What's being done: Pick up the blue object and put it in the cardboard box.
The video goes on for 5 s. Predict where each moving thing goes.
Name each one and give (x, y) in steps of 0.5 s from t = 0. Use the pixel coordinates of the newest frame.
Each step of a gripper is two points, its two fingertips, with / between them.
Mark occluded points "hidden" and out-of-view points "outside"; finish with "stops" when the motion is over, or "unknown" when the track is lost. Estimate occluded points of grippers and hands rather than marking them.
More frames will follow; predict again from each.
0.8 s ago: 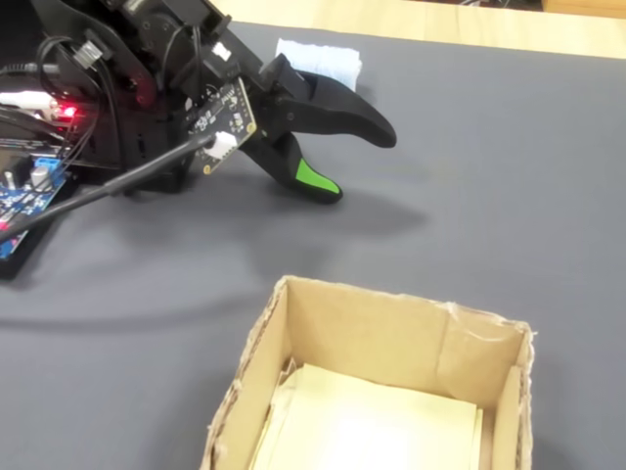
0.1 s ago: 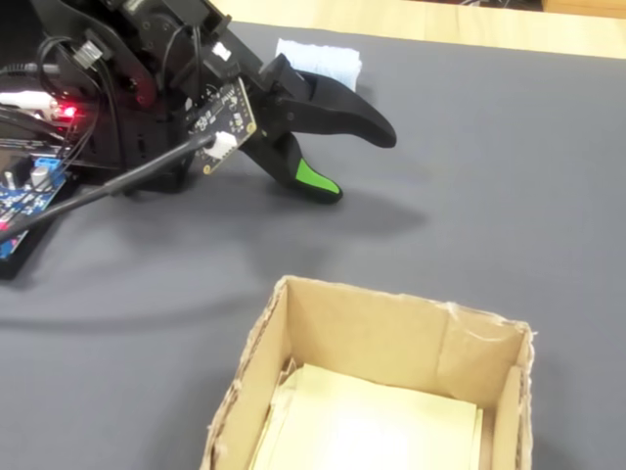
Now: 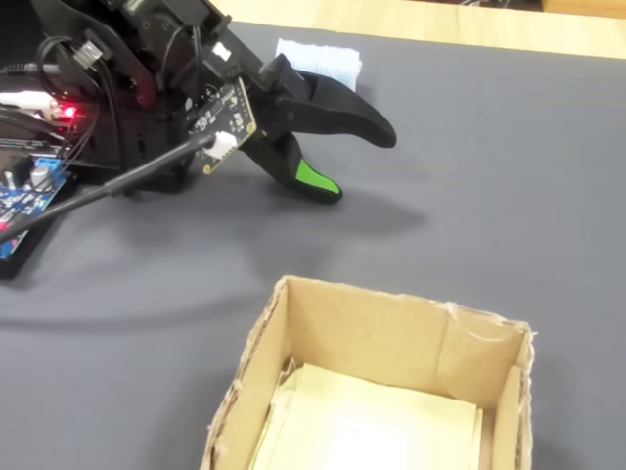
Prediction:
light blue thread spool: (317, 69) (317, 69) (317, 69) (317, 69) (317, 69) (317, 69) (317, 69) (318, 68) (323, 67) (329, 66) (336, 63)
gripper: (376, 164)/(335, 192) (376, 164)/(335, 192) (376, 164)/(335, 192) (376, 164)/(335, 192) (376, 162)/(336, 191) (376, 155)/(331, 175) (363, 95)/(315, 115) outside/(325, 21) (331, 6)/(328, 41) (346, 13)/(343, 48) outside/(357, 22)

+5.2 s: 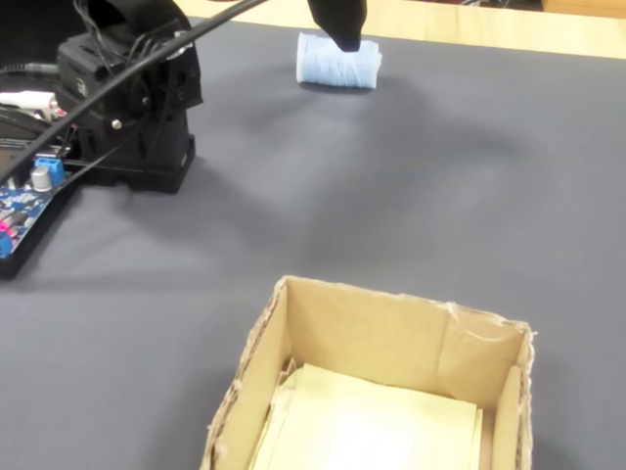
light blue thread spool: (338, 62) (338, 60) (379, 39) (420, 18) (440, 35) (445, 76) (407, 184) (403, 387) (396, 419) (393, 414) (393, 414)
gripper: outside/(355, 23) (338, 31)/(333, 65) (340, 53)/(333, 74) (408, 1)/(393, 28) outside/(485, 29) (478, 72)/(463, 108) (406, 196)/(397, 214) (379, 324)/(362, 306) (473, 250)/(426, 261) (562, 2)/(506, 81) (427, 112)/(388, 154)

